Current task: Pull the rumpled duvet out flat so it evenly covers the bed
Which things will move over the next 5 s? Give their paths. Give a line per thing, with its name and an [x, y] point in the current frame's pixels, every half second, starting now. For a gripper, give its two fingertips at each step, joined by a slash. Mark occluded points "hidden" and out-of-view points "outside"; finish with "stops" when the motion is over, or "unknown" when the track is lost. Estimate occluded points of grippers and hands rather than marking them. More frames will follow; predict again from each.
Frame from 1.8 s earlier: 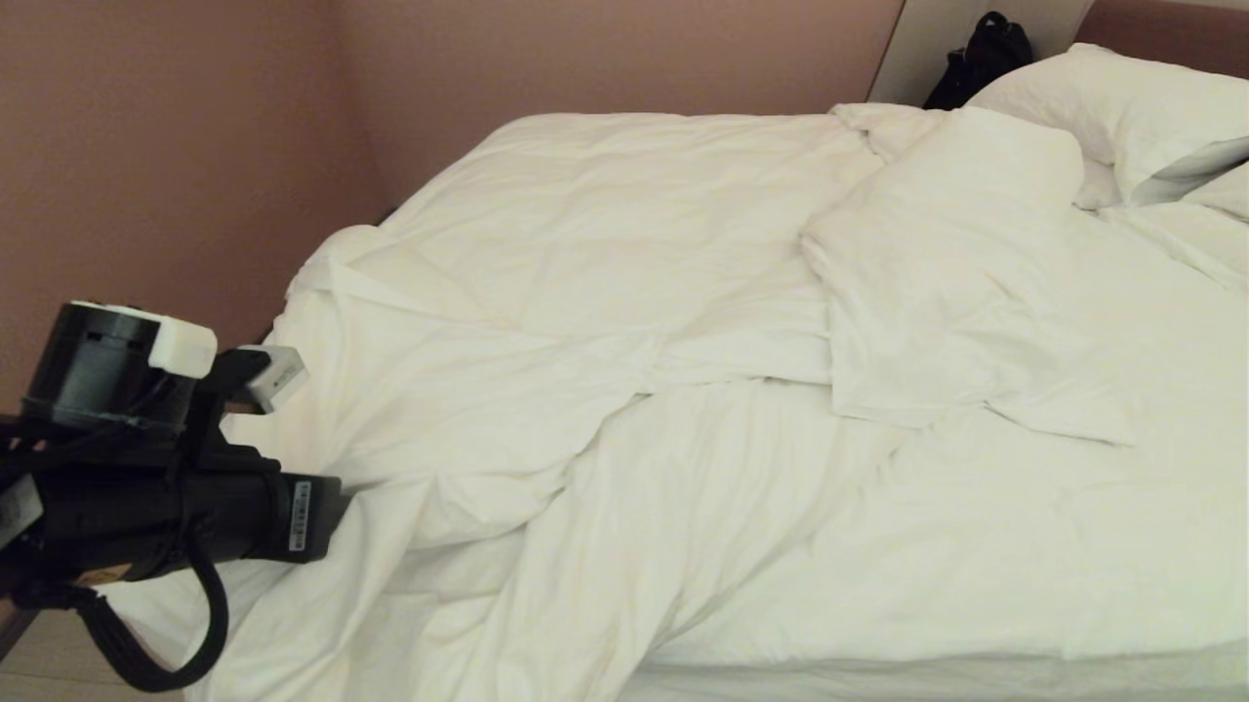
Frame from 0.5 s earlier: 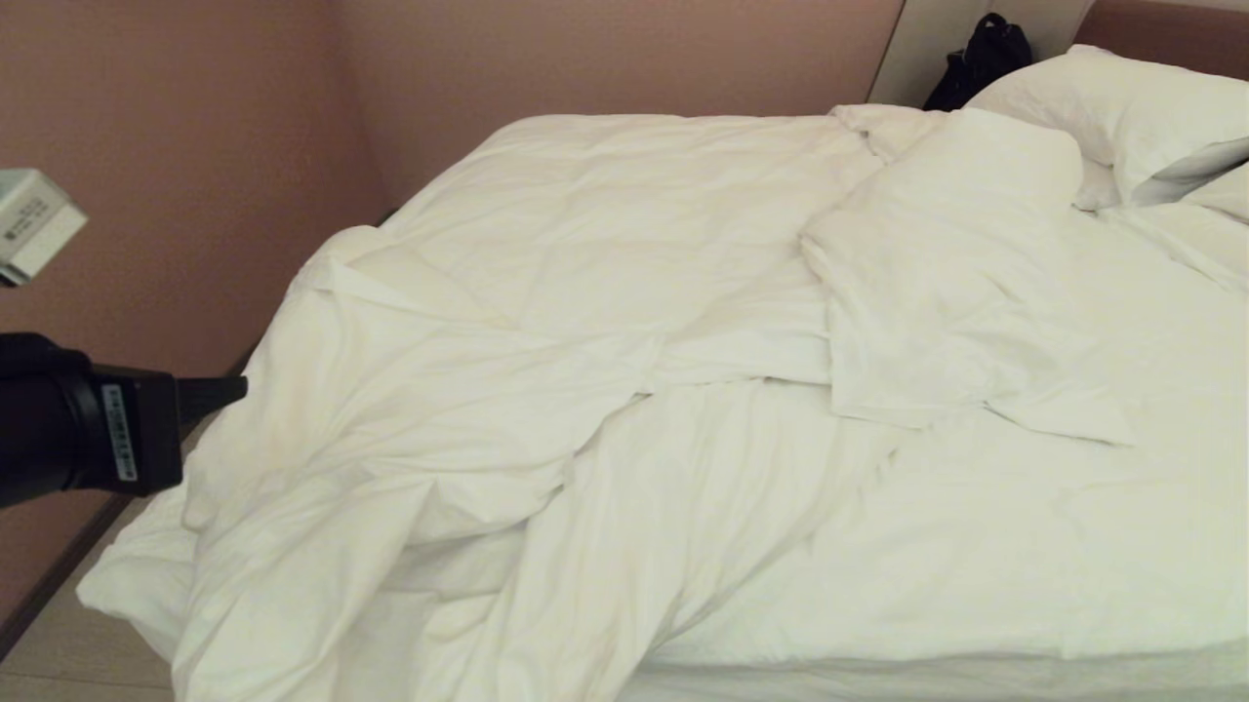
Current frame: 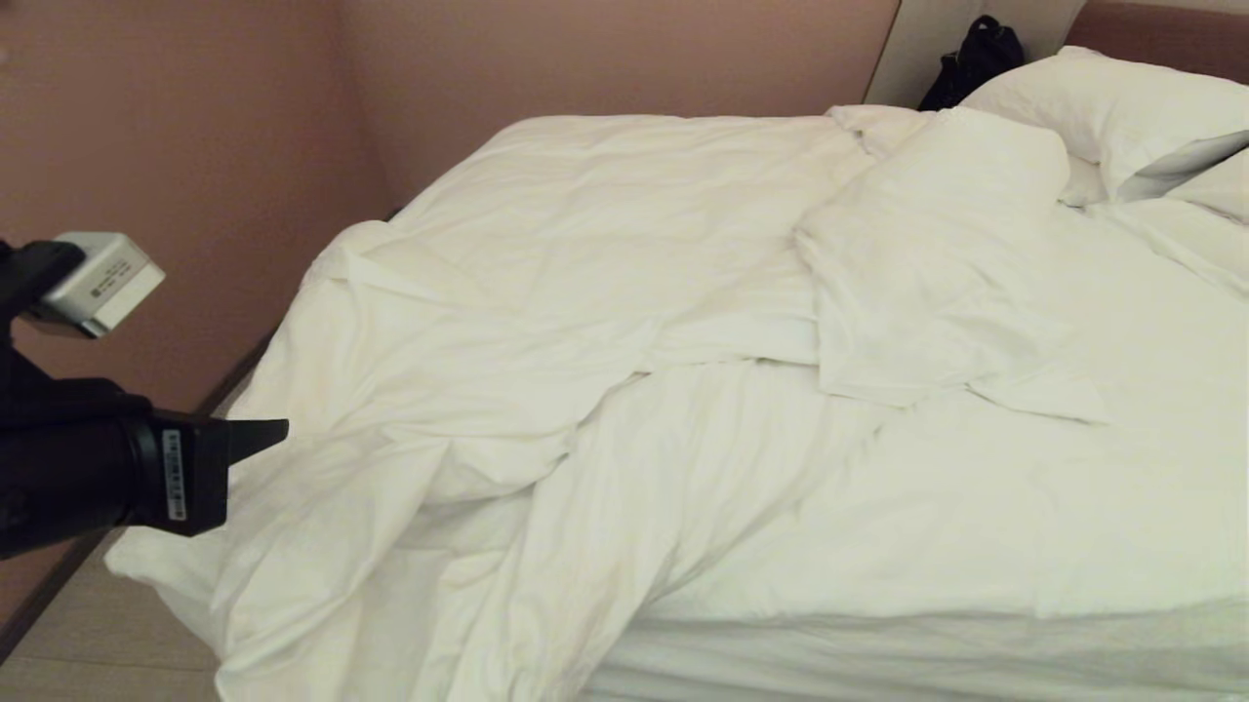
robot's left gripper: [288, 421]/[291, 422] [304, 416]/[308, 416] [356, 384]/[359, 385] [473, 321]/[475, 322] [561, 335]/[563, 336] [577, 327]/[617, 357] [612, 284]/[674, 335] [604, 290]/[672, 346] [589, 292]/[659, 347] [570, 306]/[636, 359] [545, 302]/[613, 354]

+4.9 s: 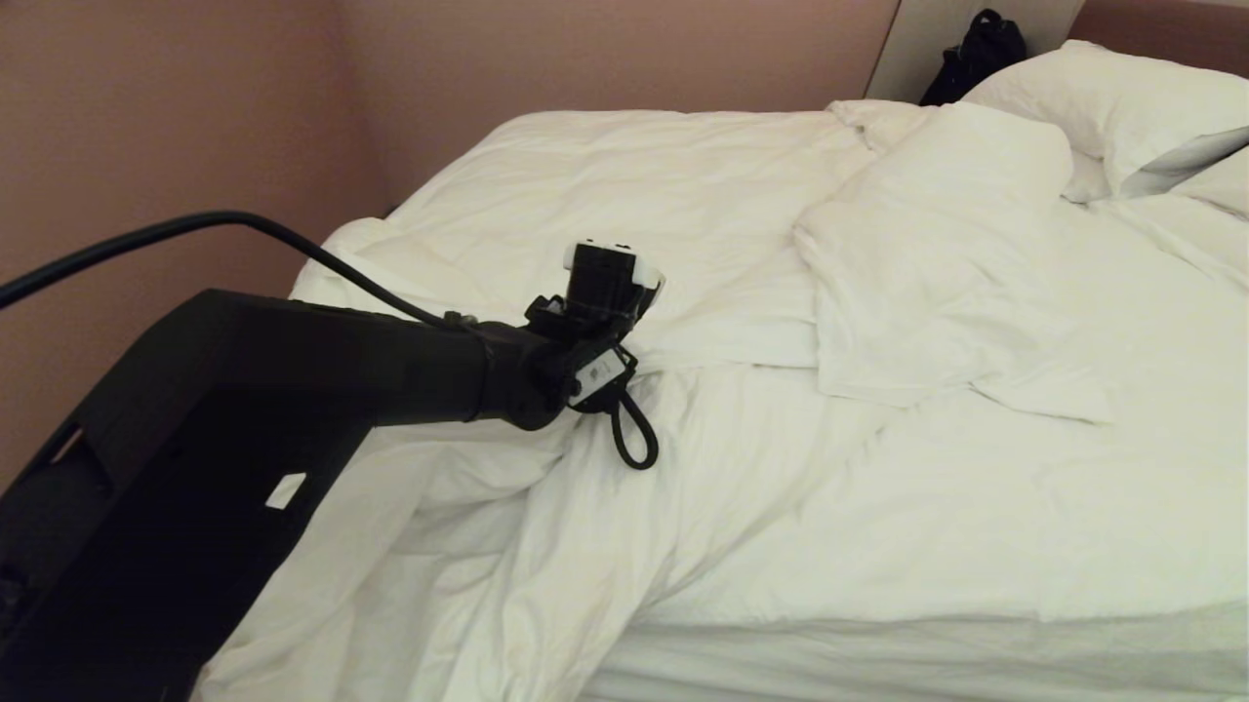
white duvet: [589, 361] [588, 361] [587, 361] [586, 361] [578, 362] [564, 363] [535, 363] [510, 365] [502, 367] stops
robot's left gripper: [548, 303]/[615, 354] [521, 292]/[591, 342] [517, 291]/[580, 334] [544, 310]/[547, 312] [477, 277]/[481, 279] [283, 237]/[288, 239] [97, 229]/[105, 231] outside outside outside outside

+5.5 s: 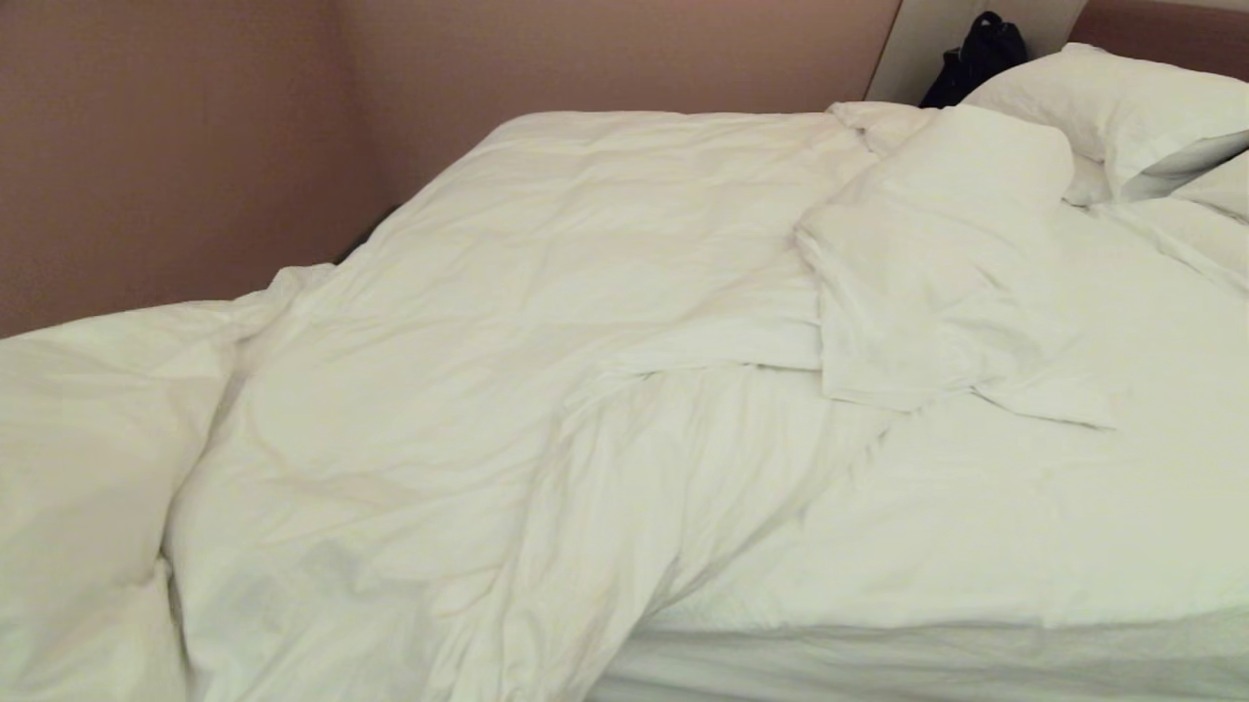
white duvet: [502, 374] [507, 376] [512, 378] [543, 372] stops
robot's left gripper: outside outside outside outside outside outside outside/[21, 344] [103, 399]/[106, 398] [106, 465]/[109, 465] outside outside

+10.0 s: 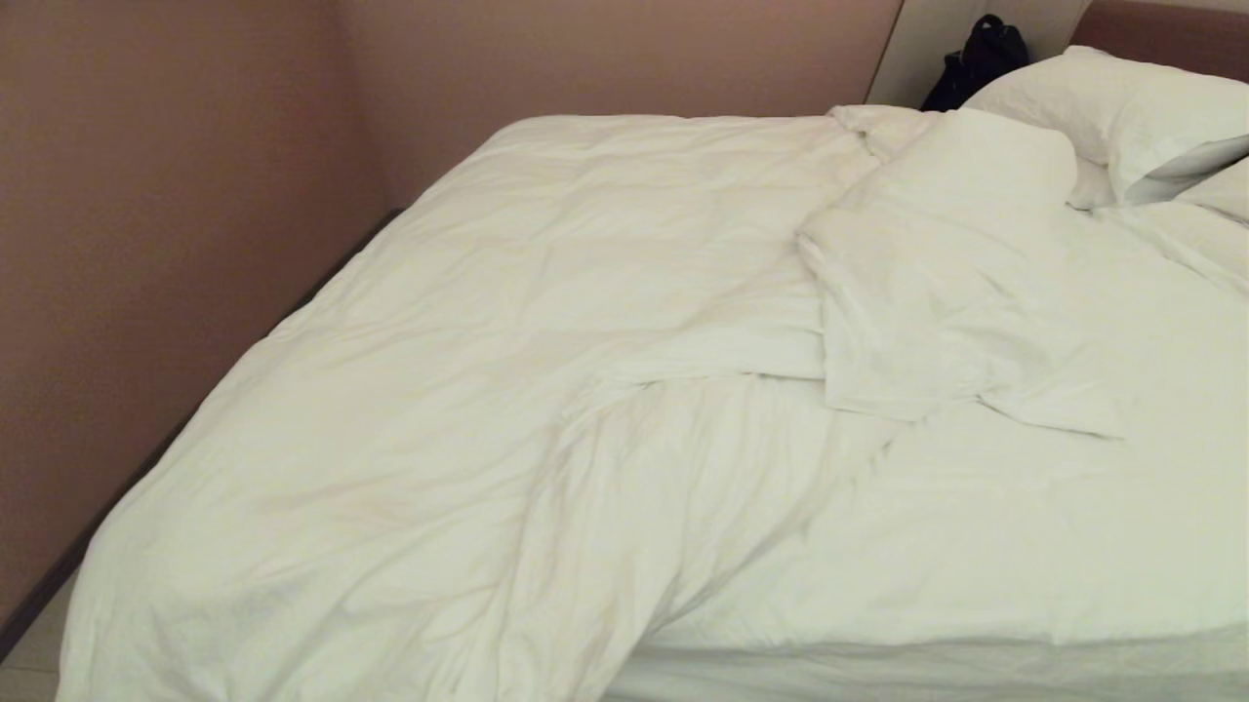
white duvet: [550, 371] [550, 371] [551, 370] [552, 364] [554, 359] [554, 359] [530, 359] [473, 357] [415, 350] [372, 340] [334, 330]

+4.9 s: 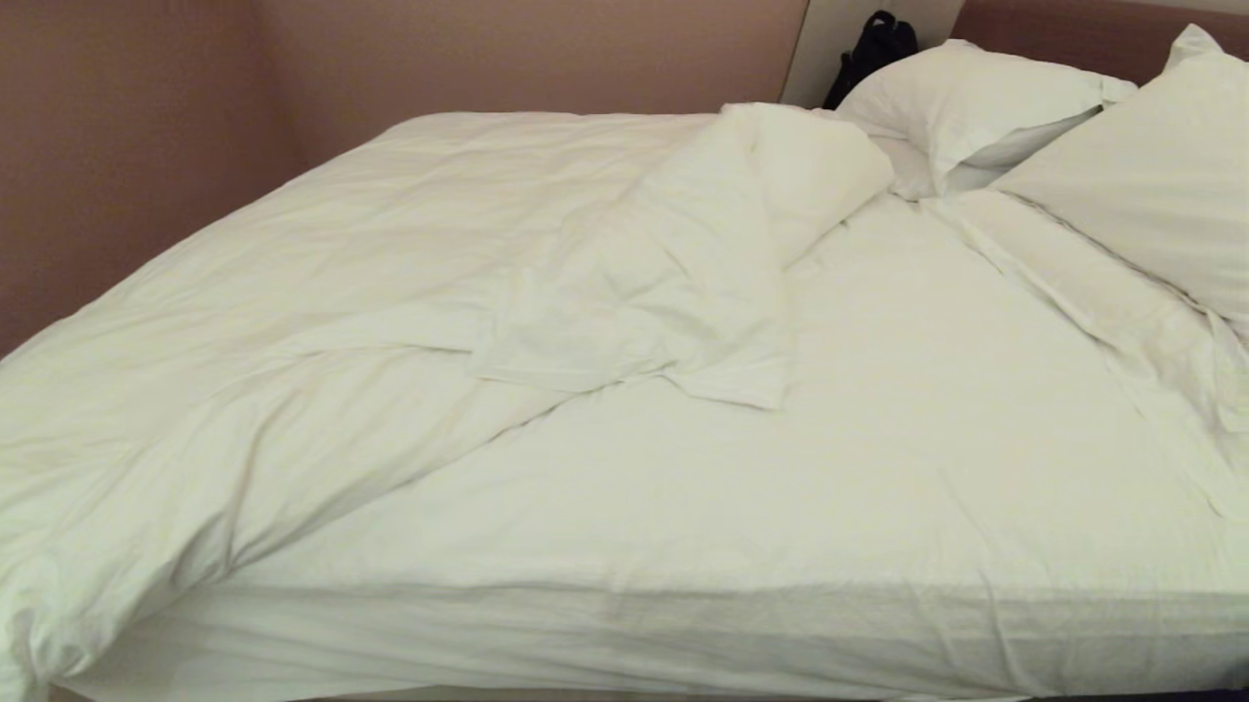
white duvet: [340, 331] [315, 323] [297, 316] stops

